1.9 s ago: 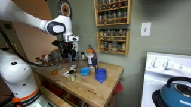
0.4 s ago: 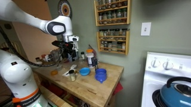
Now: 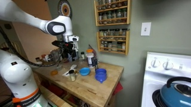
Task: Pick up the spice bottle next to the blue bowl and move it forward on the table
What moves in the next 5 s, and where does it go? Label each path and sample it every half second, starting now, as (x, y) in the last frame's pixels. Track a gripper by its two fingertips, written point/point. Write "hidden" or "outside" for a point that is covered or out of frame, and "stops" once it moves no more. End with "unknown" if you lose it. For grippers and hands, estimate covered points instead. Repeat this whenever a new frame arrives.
gripper: (74, 61)/(68, 58) (76, 55)/(70, 53) (74, 54)/(68, 52) (73, 55)/(66, 54) (68, 58)/(60, 57) (72, 57)/(66, 56) (79, 61)/(73, 59) (78, 61)/(73, 59) (77, 66)/(71, 65) (77, 71)/(72, 70) (75, 74)/(71, 74)

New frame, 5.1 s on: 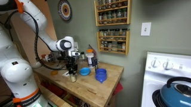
black-capped spice bottle: (73, 76) (73, 72) (69, 64) (66, 57) (63, 49) (66, 51) (69, 52) (72, 54) (74, 55) (77, 57) (78, 58)
gripper: (74, 75)/(71, 74) (75, 71)/(71, 70) (70, 59)/(66, 59) (70, 58)/(65, 59) (65, 47)/(61, 48) (65, 48)/(61, 49) (68, 50)/(65, 51) (74, 53)/(70, 54) (74, 54)/(71, 55) (77, 56)/(74, 57) (79, 56)/(75, 58)

